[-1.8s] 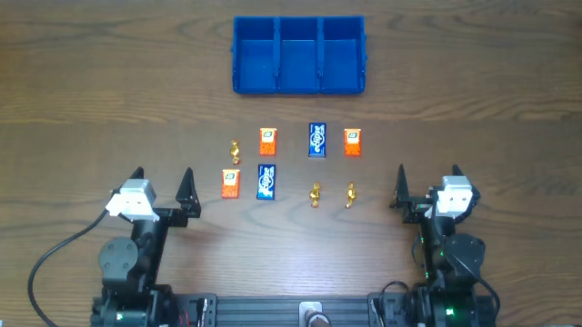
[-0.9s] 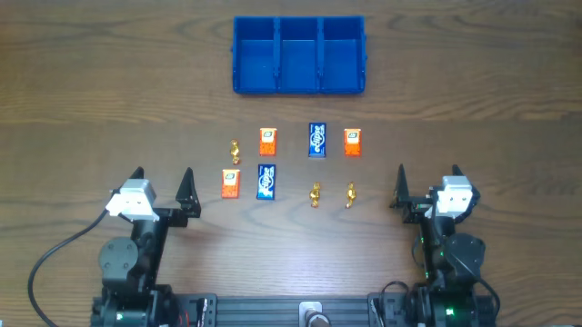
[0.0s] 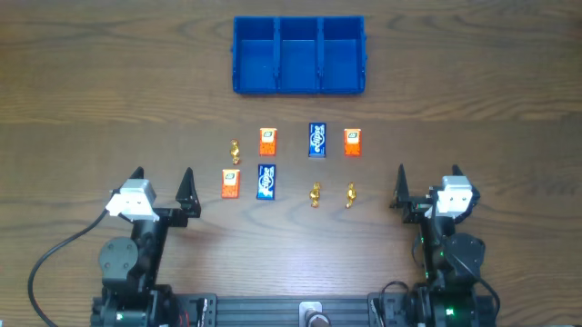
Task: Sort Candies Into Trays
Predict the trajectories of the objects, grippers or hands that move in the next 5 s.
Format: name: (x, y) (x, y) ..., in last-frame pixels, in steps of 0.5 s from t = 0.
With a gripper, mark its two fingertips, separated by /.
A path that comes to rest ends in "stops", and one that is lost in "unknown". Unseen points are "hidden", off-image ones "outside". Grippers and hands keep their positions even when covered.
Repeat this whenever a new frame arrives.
orange Tic Tac box: (230, 183) (230, 183) (230, 183) (230, 183) (230, 183) (230, 183) hidden (231, 174) (232, 149) (234, 124) (243, 86)
robot's left gripper: (143, 167)/(189, 168) (143, 167)/(189, 168) (143, 167)/(189, 168) (152, 167)/(199, 175) (183, 144)/(225, 151) (213, 177)/(252, 182) (208, 178)/(245, 180) (214, 176)/(245, 178) (222, 178)/(239, 179) (228, 161)/(243, 160) (242, 32)/(259, 31)

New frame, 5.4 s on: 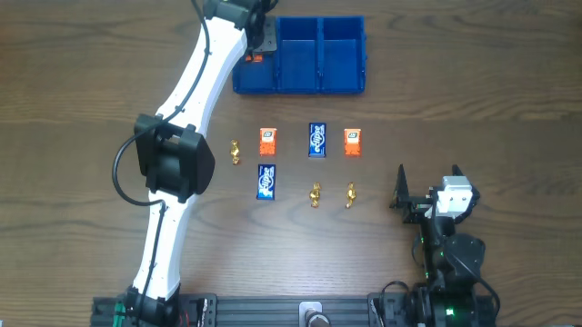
orange Tic Tac box: (255, 49) hidden hidden (260, 69) stops
orange Tic Tac box: (267, 142) (267, 142) (267, 142) hidden hidden hidden hidden hidden (253, 52) (248, 74) (248, 74)
robot's left gripper: (247, 41)/(262, 40) (237, 42)/(278, 42) (250, 88)/(296, 90) (249, 143)/(288, 145) (256, 144)/(288, 145) (261, 145)/(282, 146) (264, 142)/(277, 142) (243, 10)/(262, 8) (244, 44)/(260, 43) (242, 45)/(284, 44) (338, 110)/(381, 113)

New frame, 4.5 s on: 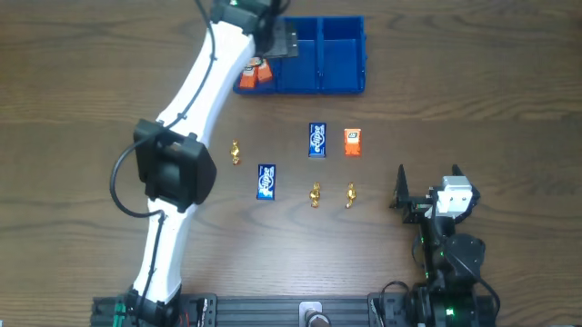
orange Tic Tac box: (353, 143) (353, 143) (353, 143) (353, 143) (353, 143) hidden hidden hidden (258, 54) (256, 66) (259, 70)
robot's left gripper: (242, 45)/(284, 44) (338, 110)/(381, 113) (335, 135)/(372, 137) (338, 137)/(371, 138) (344, 142)/(366, 143) (349, 141)/(363, 142) (325, 73)/(341, 73) (248, 27)/(264, 26) (252, 48)/(267, 48) (235, 50)/(273, 50) outside

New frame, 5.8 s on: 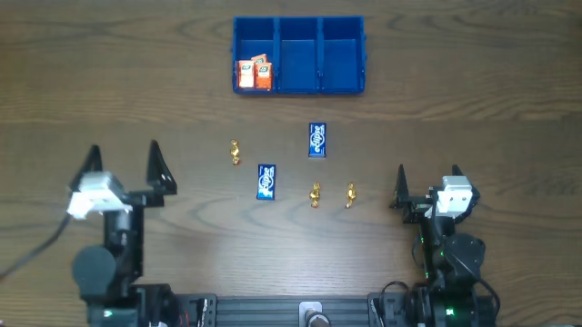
blue Eclipse gum packet: (266, 182) (266, 182) (266, 182) (266, 182) (266, 182) (266, 182) (266, 182) (267, 177) (267, 152) (267, 128) (287, 86)
robot's left gripper: (93, 140)/(150, 137) (119, 162)/(169, 159) (125, 169)/(173, 166) stops
robot's right gripper: (402, 166)/(452, 165) (402, 166)/(451, 165) (402, 166)/(452, 165) (414, 162)/(465, 165) (384, 153)/(432, 142) (284, 124)/(323, 108) (243, 172)/(282, 165) (253, 185)/(288, 184) (263, 181)/(275, 182) (263, 147)/(276, 146) (301, 30)/(315, 30)

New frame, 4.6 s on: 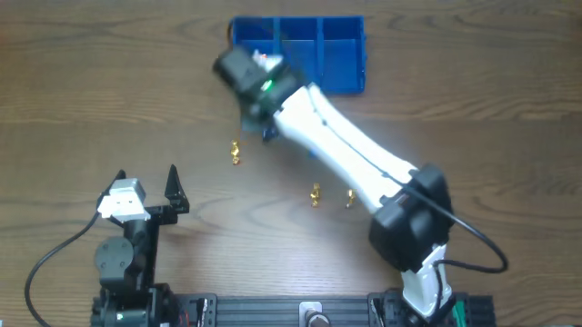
blue Eclipse gum packet: (267, 123) (291, 77) hidden hidden hidden (299, 63) (299, 63) hidden hidden hidden hidden
robot's right gripper: (264, 115)/(277, 114) (301, 40)/(314, 39) (295, 48)/(308, 47) (280, 54)/(314, 53) (299, 88)/(335, 87) (305, 145)/(338, 144) (310, 147)/(327, 147) (316, 140)/(327, 140) (302, 20)/(315, 21) (299, 56)/(310, 56) (293, 56)/(308, 56)

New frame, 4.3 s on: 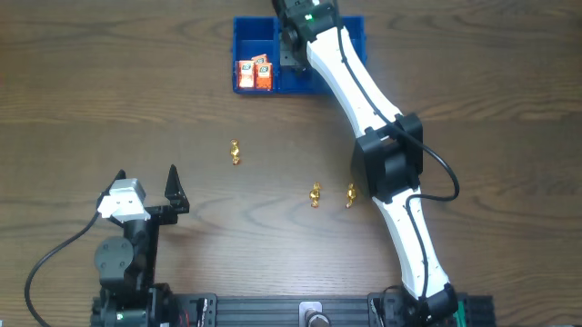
robot's right gripper: (299, 56)/(311, 56) (296, 56)/(308, 56) (281, 53)/(321, 55) (238, 67)/(290, 62) (229, 150)/(268, 141) (220, 159)/(256, 152) (218, 154)/(253, 152) (226, 153)/(249, 152) (234, 153)/(243, 153) (249, 150)/(255, 150) (328, 31)/(335, 32)

